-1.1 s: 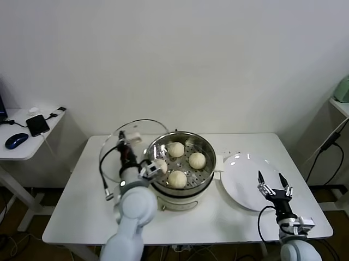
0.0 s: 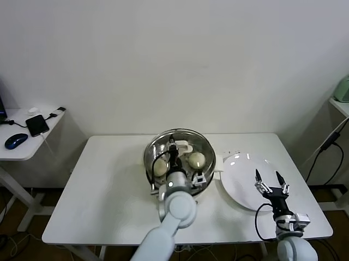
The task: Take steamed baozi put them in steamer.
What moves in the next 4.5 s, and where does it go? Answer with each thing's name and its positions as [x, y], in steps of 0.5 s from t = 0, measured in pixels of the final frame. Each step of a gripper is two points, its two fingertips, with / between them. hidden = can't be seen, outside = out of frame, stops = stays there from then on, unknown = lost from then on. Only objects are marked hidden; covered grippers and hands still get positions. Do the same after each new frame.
robot's left gripper: [169, 135]/[170, 137] [171, 137]/[172, 138] [173, 137]/[173, 139] [173, 138]/[174, 140] [173, 138]/[173, 143] [174, 139]/[178, 153] [154, 136]/[163, 152] [117, 154]/[138, 165] [106, 188]/[130, 194] [108, 205]/[132, 209]
robot's right gripper: [279, 172]/[259, 170] [279, 172]/[258, 170] [278, 173]/[258, 170] [278, 173]/[257, 170] [278, 173]/[258, 170] [277, 173]/[257, 170] [271, 176]/[250, 174] [266, 181]/[246, 180] [262, 192]/[241, 192] [261, 198]/[239, 199]

